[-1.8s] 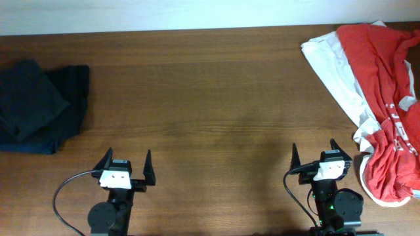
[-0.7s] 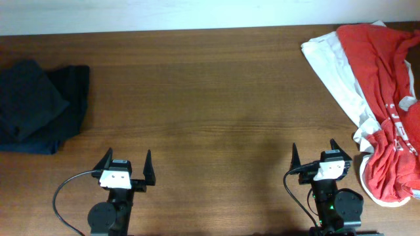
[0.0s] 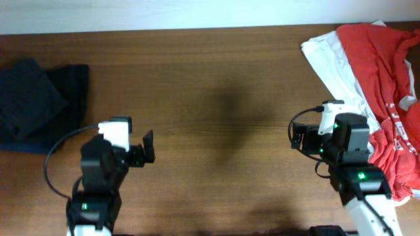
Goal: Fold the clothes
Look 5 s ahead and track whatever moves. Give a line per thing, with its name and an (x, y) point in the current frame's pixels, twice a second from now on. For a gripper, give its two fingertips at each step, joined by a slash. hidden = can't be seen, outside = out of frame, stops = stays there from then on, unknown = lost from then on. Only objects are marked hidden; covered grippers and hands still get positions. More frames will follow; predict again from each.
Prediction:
red printed T-shirt: (388, 108) (388, 108) (388, 108) (388, 108) (390, 93) (341, 104) (302, 103) (269, 98) (236, 92) (223, 89) (207, 86)
white garment: (367, 105) (367, 105) (367, 105) (367, 105) (367, 105) (370, 108) (351, 115) (327, 123) (303, 131) (300, 131) (296, 131)
robot's left gripper: (116, 132)/(150, 133) (116, 116)/(151, 116) (116, 116)/(151, 116) (116, 117)/(151, 116) (117, 117)/(151, 117) (117, 117)/(151, 117) (150, 121)/(179, 125) (232, 142)/(235, 143) (127, 48)/(127, 48) (171, 120)/(195, 113) (211, 150)/(211, 150)
robot's right gripper: (295, 127)/(328, 127) (353, 135)/(374, 145) (365, 151)/(376, 157) (374, 153)/(377, 155) (400, 106)/(400, 106) (271, 64)/(271, 64) (292, 79)/(328, 76) (326, 83)/(363, 87) (342, 83)/(379, 91) stops

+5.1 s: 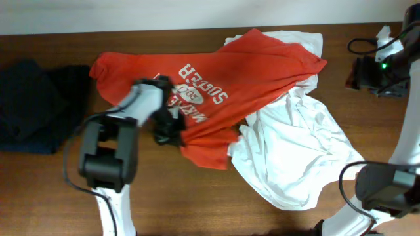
red printed T-shirt: (203, 85) (186, 87) (192, 95) (195, 100) (197, 104) (197, 104) (197, 104) (197, 104) (197, 104) (193, 93) (201, 78)
white garment: (295, 131) (287, 134) (315, 128) (348, 142) (372, 149) (381, 147) (384, 147) (396, 176) (392, 169) stops
robot's left gripper: (183, 147)/(183, 147) (147, 138)/(147, 138) (146, 144)/(146, 144) (132, 147)/(132, 147) (132, 146)/(132, 146) (131, 146)/(131, 146) (131, 146)/(131, 146) (131, 146)/(131, 146) (131, 146)/(131, 146) (131, 146)/(131, 146) (120, 80)/(120, 80)
robot's right gripper: (346, 87)/(364, 91) (254, 112)/(254, 112) (335, 116)/(335, 116) (370, 121)/(375, 124) (311, 144)/(316, 146) (394, 163)/(402, 169) (326, 101)/(326, 101) (382, 123)/(394, 130) (307, 125)/(323, 133) (299, 132)/(299, 132) (339, 59)/(339, 59)

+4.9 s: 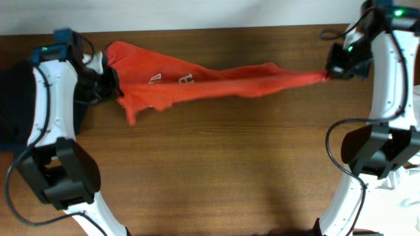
red printed T-shirt: (194, 80) (229, 72) (233, 55) (230, 47) (229, 80) (228, 77) (225, 73) (220, 66) (217, 59) (216, 59) (223, 84)
robot's left gripper: (123, 95)/(123, 95) (89, 37)/(89, 37) outside (133, 74)/(133, 74) (153, 103)/(162, 100) (160, 114)/(169, 110) (126, 66)/(126, 66) (38, 24)/(38, 24) outside (126, 115)/(126, 115) (133, 159)/(133, 159)
robot's right gripper: (329, 73)/(329, 73) (393, 45)/(394, 45) outside (369, 74)/(369, 74) (352, 111)/(353, 111) (352, 111)/(353, 111) (370, 82)/(370, 82) outside outside (349, 122)/(349, 122) (351, 163)/(351, 163)

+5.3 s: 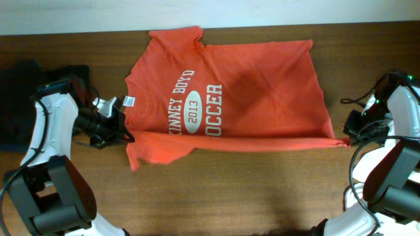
red printed T-shirt: (226, 97) (224, 88) stops
robot's left gripper: (134, 143)/(134, 143) (131, 109)/(131, 109) (133, 104)/(136, 103) (158, 116)/(168, 116) (172, 123)/(186, 129) (171, 130)/(174, 131) (172, 127)/(172, 127) (173, 102)/(173, 102) (145, 102)/(162, 104) (163, 103)/(163, 103) (127, 76)/(143, 70)
robot's right gripper: (349, 145)/(350, 145) (333, 109)/(333, 109) (331, 102)/(334, 103) (319, 121)/(322, 122) (313, 128)/(316, 129) stops

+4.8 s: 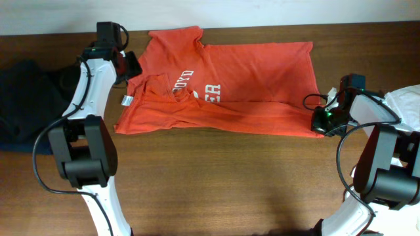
red printed T-shirt: (222, 88) (222, 88) (221, 89) (220, 90) (220, 90) (220, 90) (220, 92) (217, 118) stops
robot's left gripper: (125, 75)/(136, 69) (134, 93)/(143, 92) (115, 111)/(119, 110) (145, 116)/(154, 114) (146, 119)/(155, 117) (146, 120)/(155, 118) (144, 126)/(153, 124) (133, 141)/(148, 138) (132, 58)/(152, 55) (149, 64)/(149, 64) (144, 80)/(144, 80)
robot's right gripper: (312, 130)/(315, 131) (313, 131)/(315, 132) (312, 131)/(315, 133) (319, 115)/(326, 117) (319, 119)/(321, 120) (318, 109)/(322, 112) (319, 134)/(324, 136) (335, 124)/(349, 130) (331, 91)/(351, 98) (332, 87)/(352, 95) (301, 60)/(318, 65)

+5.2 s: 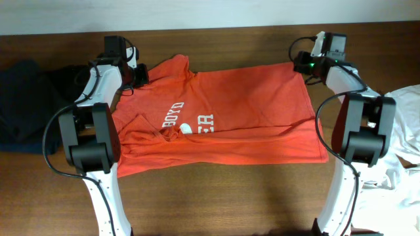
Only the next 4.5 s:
red printed T-shirt: (217, 119) (217, 119) (217, 119) (217, 140) (217, 141) (215, 141) stops
robot's left gripper: (144, 81)/(144, 81) (143, 79)/(145, 78) (138, 71)/(138, 71) (125, 115)/(125, 115) (115, 136)/(115, 136) (108, 140)/(120, 135) (157, 117)/(170, 115) (143, 116)/(156, 113) (131, 120)/(144, 116) (131, 120)/(144, 116)
robot's right gripper: (294, 60)/(307, 64) (300, 62)/(300, 62) (304, 74)/(304, 74) (330, 113)/(330, 113) (326, 126)/(326, 126) (336, 141)/(342, 143) (325, 121)/(339, 127) (302, 137)/(302, 137) (284, 121)/(284, 121) (241, 130)/(251, 128)

